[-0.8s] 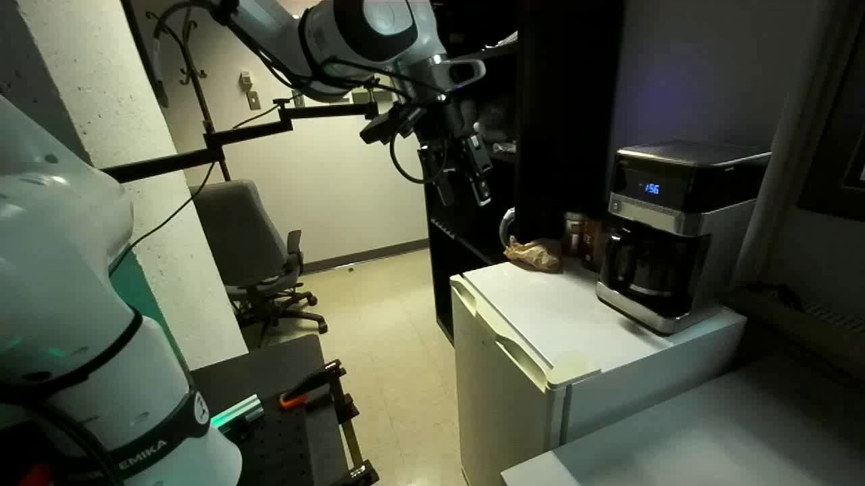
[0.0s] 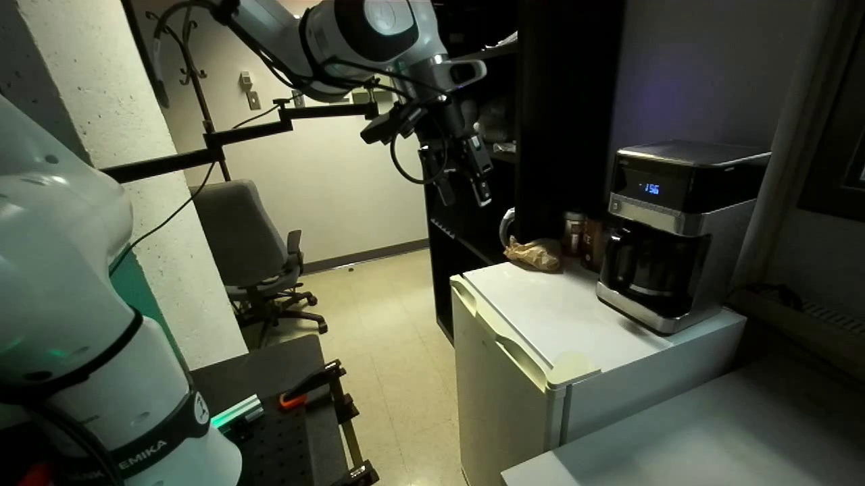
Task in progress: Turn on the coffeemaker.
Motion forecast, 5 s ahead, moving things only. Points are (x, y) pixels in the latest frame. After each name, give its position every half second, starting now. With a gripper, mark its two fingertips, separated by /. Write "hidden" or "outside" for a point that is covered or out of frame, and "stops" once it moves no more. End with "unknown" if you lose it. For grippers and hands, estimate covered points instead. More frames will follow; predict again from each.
gripper: (484, 206)/(452, 207) (517, 201)/(482, 203) (566, 200)/(528, 205) (602, 201)/(577, 211) (597, 202)/(596, 202) (598, 205)/(597, 205) (602, 207)/(602, 207) (607, 206)/(606, 207) (612, 207)/(611, 207) (618, 209)/(617, 209) (618, 211)/(618, 212)

